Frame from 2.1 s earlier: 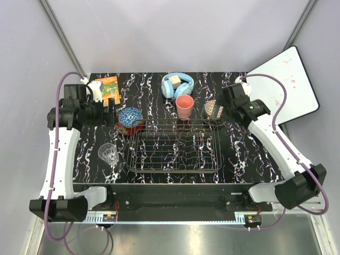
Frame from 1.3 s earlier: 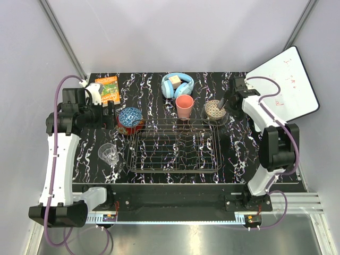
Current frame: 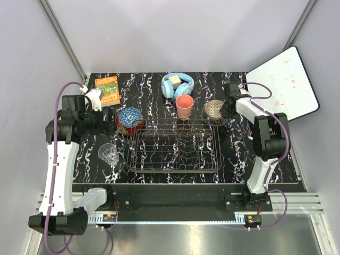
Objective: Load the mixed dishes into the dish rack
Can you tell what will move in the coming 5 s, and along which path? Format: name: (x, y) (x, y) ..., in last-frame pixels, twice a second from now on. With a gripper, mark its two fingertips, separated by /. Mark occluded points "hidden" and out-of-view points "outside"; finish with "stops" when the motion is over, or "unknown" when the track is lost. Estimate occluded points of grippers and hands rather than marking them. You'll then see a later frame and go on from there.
brown patterned bowl: (215, 109) (213, 109) (219, 117) hidden (204, 134) (207, 137) (208, 136) (205, 130) (201, 129) (202, 131) (205, 129)
wire dish rack: (175, 146) (172, 148) (169, 150) (168, 151) (169, 151) (172, 150) (174, 148) (176, 146) stops
robot's left gripper: (97, 127)/(117, 128) (98, 131)/(118, 133) (99, 133)/(118, 135) (101, 138)/(119, 141) (96, 135)/(115, 138) (100, 133)/(117, 139) (110, 137)/(126, 146) (113, 140)/(128, 150) (110, 139)/(124, 150) (105, 133)/(120, 144) (110, 121)/(126, 131)
robot's right gripper: (224, 116)/(224, 116) (226, 115)/(226, 115) (236, 123)/(236, 123) (244, 115)/(244, 115) (214, 134)/(214, 134) (217, 139)/(217, 139) (221, 133)/(221, 133) (218, 126)/(218, 126) (212, 122)/(212, 122) (219, 126)/(219, 126) (220, 127)/(220, 127)

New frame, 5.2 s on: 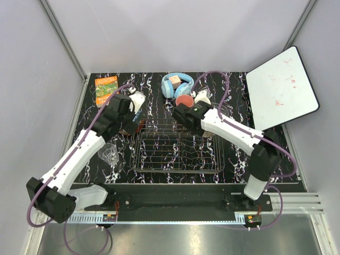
brown patterned bowl: (207, 129) (206, 128) (206, 131) (207, 132) (209, 131) (208, 131) (207, 129) (207, 128) (207, 127) (206, 121) (209, 126)
robot's left gripper: (117, 115)/(133, 125) (124, 118)/(139, 128) (127, 118)/(141, 128) (127, 118)/(142, 128) (162, 114)/(173, 131) (203, 118)/(212, 136) (204, 132)/(213, 150) (204, 130)/(212, 143) (211, 140)/(211, 141) (210, 135)/(210, 135) (212, 135)/(212, 135)
robot's right gripper: (222, 122)/(222, 122) (217, 123)/(217, 123) (215, 125)/(220, 123) (213, 127)/(221, 124) (223, 103)/(241, 109) (278, 115)/(288, 126) (271, 113)/(283, 123) (270, 115)/(279, 122) (269, 117)/(276, 123) (268, 118)/(275, 123) (258, 119)/(265, 123)

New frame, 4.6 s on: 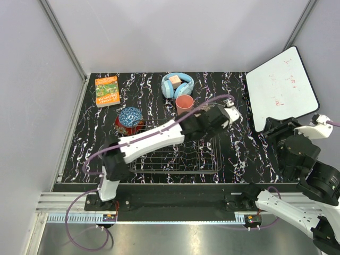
brown patterned bowl: (206, 120) (209, 127) (209, 131) (207, 137) stops
robot's left gripper: (210, 130)/(210, 130) (211, 142)/(211, 142) (213, 132)/(213, 132) (211, 134)/(211, 134) (211, 134)/(213, 133) (206, 134)/(216, 128) (172, 109)/(184, 109) (136, 110)/(152, 111) (135, 110)/(150, 111) (135, 113)/(149, 114) (138, 118)/(147, 118)
robot's right gripper: (267, 118)/(274, 123) (257, 118)/(264, 122) (254, 119)/(261, 123) (249, 121)/(257, 125) (250, 124)/(257, 127) (250, 125)/(258, 128) (248, 124)/(256, 128) (245, 128)/(253, 132) stops

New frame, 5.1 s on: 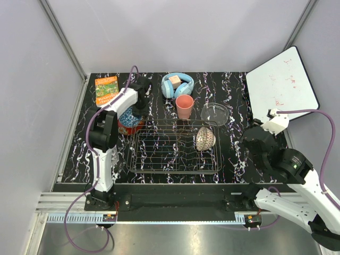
blue and red patterned bowl: (130, 117) (129, 115) (139, 97) (181, 133) (208, 156) (209, 155) (205, 156) stops
robot's left gripper: (140, 118)/(145, 118) (141, 118)/(141, 118) (152, 91)/(153, 91) (191, 138)/(192, 138) (213, 156)/(213, 156) (215, 150)/(215, 150) (212, 150)/(212, 150) (208, 154)/(220, 145) (208, 152)/(218, 144) (202, 156)/(213, 150) (167, 102)/(175, 97)
robot's right gripper: (244, 129)/(253, 133) (246, 129)/(254, 133) (247, 129)/(255, 133) (249, 129)/(257, 133) (250, 131)/(258, 134) (251, 131)/(259, 135) (251, 131)/(259, 135) (252, 132)/(260, 136) (250, 132)/(258, 136) (250, 133)/(258, 137) (215, 140)/(225, 142)

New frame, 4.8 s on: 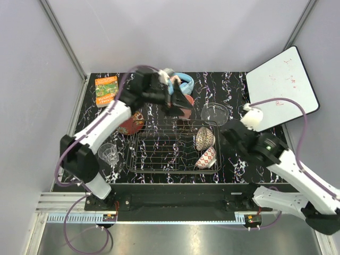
blue and red patterned bowl: (206, 158) (206, 158) (206, 158) (206, 158) (206, 158) (206, 158) (206, 158) (206, 157) (204, 156) (205, 149) (207, 147)
wire dish rack: (174, 147) (174, 147) (174, 147) (174, 147) (174, 147) (174, 147) (174, 147) (174, 146) (173, 143) (176, 140) (177, 139)
robot's left gripper: (185, 115)/(193, 108) (140, 109)/(153, 110) (135, 118)/(149, 121) (133, 119)/(148, 123) (145, 116)/(159, 122) (152, 116)/(164, 125) (151, 115)/(162, 124) (150, 116)/(163, 124) (149, 118)/(164, 123) (144, 117)/(160, 120) (143, 119)/(159, 121)
robot's right gripper: (228, 136)/(237, 139) (198, 146)/(208, 147) (188, 146)/(198, 149) (187, 145)/(203, 150) (197, 152)/(214, 156) (199, 154)/(215, 158) (200, 154)/(216, 159) (200, 155)/(216, 160) (199, 150)/(214, 154) (201, 143)/(217, 147) (202, 144)/(217, 146)

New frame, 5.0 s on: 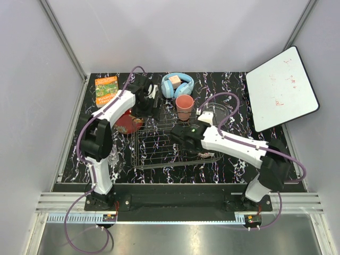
brown patterned bowl: hidden hidden hidden (199, 126) hidden hidden (205, 126) (205, 126) (205, 126) (205, 126) (204, 133)
blue and red patterned bowl: (207, 147) (208, 147) (209, 147) hidden (213, 147) (213, 147) (213, 147) (213, 147) (213, 147) (213, 147) (210, 155)
wire dish rack: (177, 139) (178, 140) (180, 142) (180, 142) (180, 142) (181, 142) (181, 142) (181, 142) (181, 142) (181, 142) (178, 147)
robot's left gripper: (143, 119)/(159, 121) (141, 121)/(157, 124) (141, 123)/(157, 126) (141, 122)/(157, 125) (141, 122)/(157, 125) (141, 121)/(156, 125) (140, 119)/(155, 124) (126, 132)/(142, 138) (130, 133)/(145, 139) (136, 128)/(151, 134) (144, 123)/(159, 129)
robot's right gripper: (202, 144)/(217, 146) (209, 146)/(214, 146) (215, 144)/(216, 144) (219, 153)/(222, 153) (208, 151)/(218, 151) (205, 134)/(216, 136) (236, 118)/(244, 122) (231, 134)/(239, 138) (229, 140)/(238, 144) (227, 153)/(235, 157) (218, 164)/(226, 167)

